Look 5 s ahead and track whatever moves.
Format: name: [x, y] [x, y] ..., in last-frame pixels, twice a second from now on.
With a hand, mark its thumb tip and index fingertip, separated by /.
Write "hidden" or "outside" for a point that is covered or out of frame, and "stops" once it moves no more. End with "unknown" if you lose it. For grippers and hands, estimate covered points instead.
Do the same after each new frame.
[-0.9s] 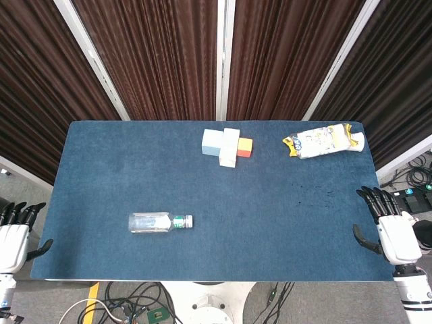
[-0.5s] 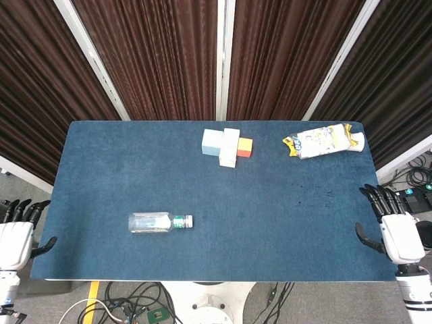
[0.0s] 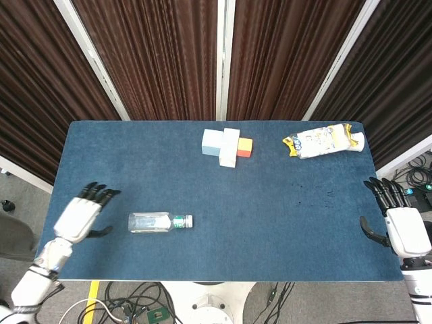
clear plastic bottle with green label: [159, 222] [159, 222] [159, 222] [159, 222] [167, 219] [198, 220] [200, 215] stops
white bottle cap: [189, 221] [189, 221] [189, 221] [189, 221] [196, 213] [231, 218] [233, 211] stops
left robot hand: [112, 227]/[120, 192] [139, 235]/[150, 200] [149, 237]/[159, 206] [151, 236]/[159, 209] [162, 229]/[165, 209] [193, 231]/[197, 208] [196, 227]/[199, 204] stops
right robot hand: [361, 217]/[364, 182] [361, 218]/[363, 183] [360, 219]/[363, 184] [360, 219]/[362, 184] [349, 213]/[348, 178] [274, 215]/[261, 186] [252, 227]/[240, 200] [249, 230]/[237, 202] [246, 232]/[234, 204] stops

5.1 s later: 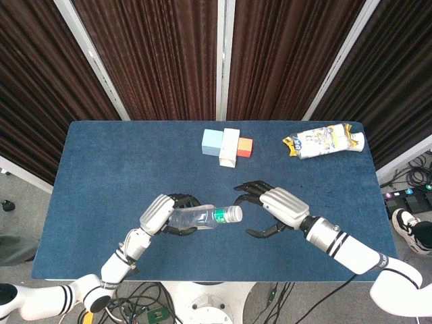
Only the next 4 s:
clear plastic bottle with green label: [201, 217] [202, 217] [201, 217] [202, 215] [202, 215] [202, 215] [198, 213] [184, 211] [173, 210]
white bottle cap: [235, 214] [237, 213] [235, 213] [234, 209] [234, 207] [234, 207] [237, 203] [253, 200] [255, 208]
left robot hand: [196, 228]/[200, 205] [196, 228]/[200, 205] [197, 228]/[200, 205] [197, 227]/[200, 204] [198, 227]/[200, 202] [197, 227]/[199, 202] [193, 226]/[195, 202] [178, 223]/[182, 198] [162, 222]/[172, 191]
right robot hand: [246, 231]/[234, 205] [244, 233]/[232, 206] [245, 230]/[233, 203] [245, 222]/[231, 198] [243, 217]/[229, 195] [240, 215]/[228, 197] [242, 211]/[232, 194] [257, 209]/[248, 192] [259, 216]/[250, 201]

